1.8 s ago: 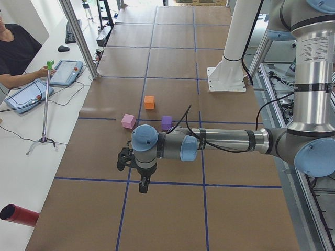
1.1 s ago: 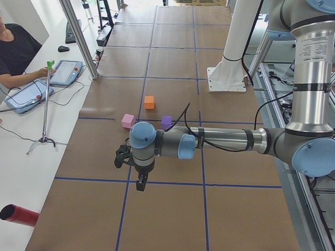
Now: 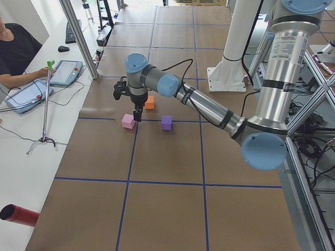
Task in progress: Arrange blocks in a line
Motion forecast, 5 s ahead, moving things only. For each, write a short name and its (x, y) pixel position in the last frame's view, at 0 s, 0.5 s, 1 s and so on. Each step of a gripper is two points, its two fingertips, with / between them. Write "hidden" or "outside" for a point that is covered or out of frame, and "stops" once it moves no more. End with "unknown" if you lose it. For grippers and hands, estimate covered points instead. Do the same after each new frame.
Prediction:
orange block: (149, 102) (149, 102) (149, 102) (149, 102) (149, 102) (149, 102) (149, 102) (149, 102) (149, 102) (147, 97) (145, 91)
black robot gripper: (137, 121)/(139, 113) (143, 111)/(145, 104) (148, 101)/(150, 96) (144, 101)/(146, 96) (143, 103)/(145, 97) (145, 104)/(147, 97) (146, 105)/(148, 98) (147, 106)/(149, 99) (147, 105)/(149, 100) (145, 100)/(147, 95) (142, 93)/(144, 88)

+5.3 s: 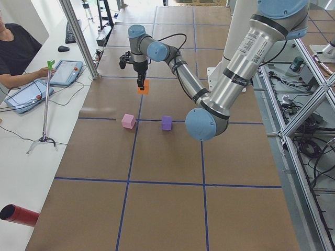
orange block: (143, 87) (143, 97) (144, 107) (145, 115) (145, 120) (145, 122) stops
black robot gripper: (141, 89)/(142, 84) (141, 99)/(143, 94) (141, 109)/(143, 104) (141, 118)/(143, 113) (142, 122)/(144, 117) (142, 125)/(144, 120) (142, 125)/(144, 119) (142, 125)/(144, 119) (140, 125)/(142, 119) (137, 124)/(139, 118) (134, 123)/(136, 117)

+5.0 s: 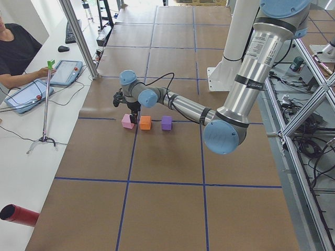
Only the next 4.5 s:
black robot gripper: (133, 123)/(136, 117) (134, 145)/(136, 138) (135, 167)/(137, 159) (135, 189)/(138, 180) (139, 190)/(141, 182) (143, 192)/(145, 183) stops

